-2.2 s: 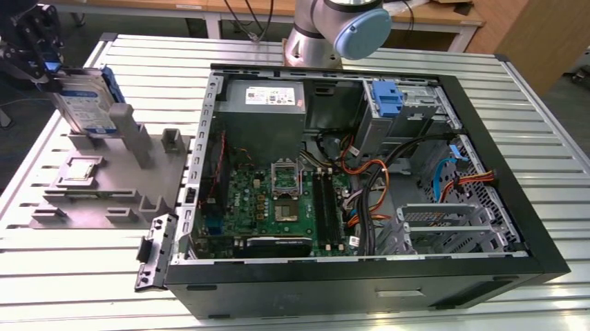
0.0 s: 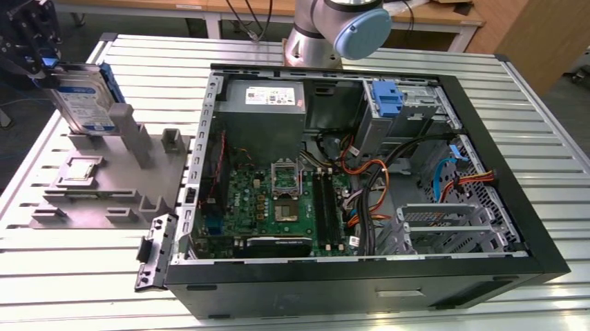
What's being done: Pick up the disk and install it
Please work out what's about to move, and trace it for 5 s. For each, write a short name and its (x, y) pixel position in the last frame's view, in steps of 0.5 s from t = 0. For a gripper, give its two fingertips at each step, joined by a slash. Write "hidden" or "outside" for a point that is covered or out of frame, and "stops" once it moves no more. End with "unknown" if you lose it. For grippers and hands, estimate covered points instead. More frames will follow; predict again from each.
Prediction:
hard disk in blue caddy: (88, 100) (87, 99) (86, 98) (86, 98) (85, 97) (85, 97) (84, 94) (83, 92) stops
gripper: (61, 80)/(53, 91) (60, 79)/(53, 90) (59, 77)/(52, 88) (59, 77)/(51, 88) (59, 76)/(51, 87) (59, 76)/(51, 87) (57, 73)/(49, 84) (55, 70)/(47, 81) stops

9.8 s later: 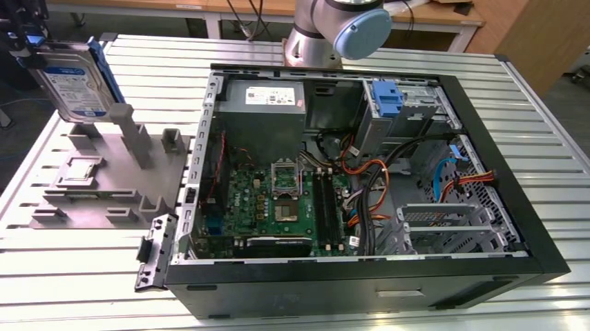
gripper: (49, 60)/(40, 71) (48, 59)/(39, 70) (47, 59)/(39, 70) (47, 58)/(38, 69) (46, 56)/(37, 67) (46, 56)/(37, 67) (46, 56)/(37, 67) (45, 54)/(36, 65) (43, 52)/(34, 63) stops

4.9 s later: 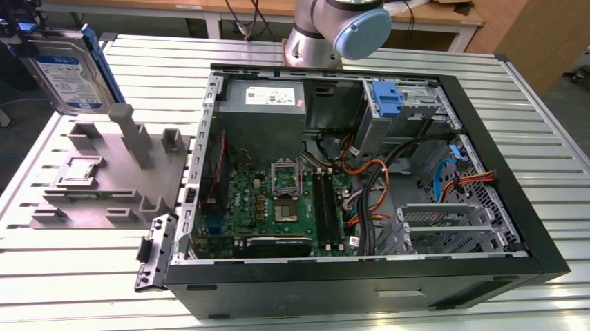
hard disk in blue caddy: (72, 74) (71, 73) (71, 72) (71, 72) (71, 71) (70, 70) (69, 68) (68, 66) (67, 64) stops
gripper: (41, 49)/(32, 60) (41, 49)/(32, 59) (41, 48)/(31, 59) (41, 48)/(31, 59) (41, 48)/(31, 59) (39, 45)/(29, 56) (36, 41)/(26, 51) stops

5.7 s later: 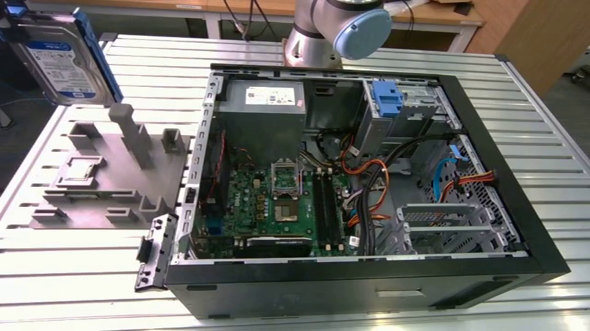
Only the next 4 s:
hard disk in blue caddy: (65, 61) (64, 60) (64, 59) (63, 58) (63, 57) (61, 54) (60, 51) stops
gripper: (32, 35)/(22, 46) (32, 34)/(22, 45) (31, 33)/(21, 44) (31, 33)/(21, 44) (30, 31)/(20, 42) (27, 26)/(16, 37) (26, 24)/(15, 35) stops

